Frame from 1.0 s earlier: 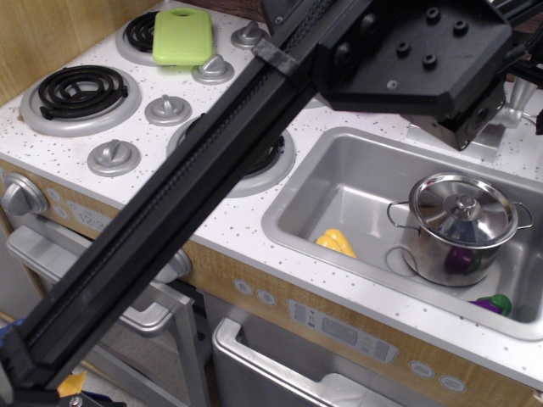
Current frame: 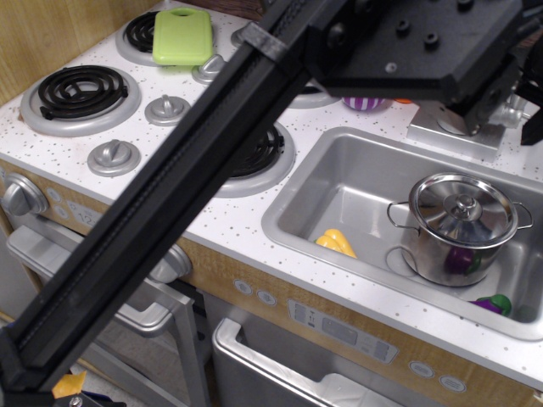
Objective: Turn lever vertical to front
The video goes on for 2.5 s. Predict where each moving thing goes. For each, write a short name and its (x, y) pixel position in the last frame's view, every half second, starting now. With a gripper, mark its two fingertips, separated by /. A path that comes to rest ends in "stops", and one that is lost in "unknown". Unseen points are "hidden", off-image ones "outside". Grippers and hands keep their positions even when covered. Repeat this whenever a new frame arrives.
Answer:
black robot gripper: (524, 143)/(541, 148) outside outside outside outside (504, 102)/(535, 113)

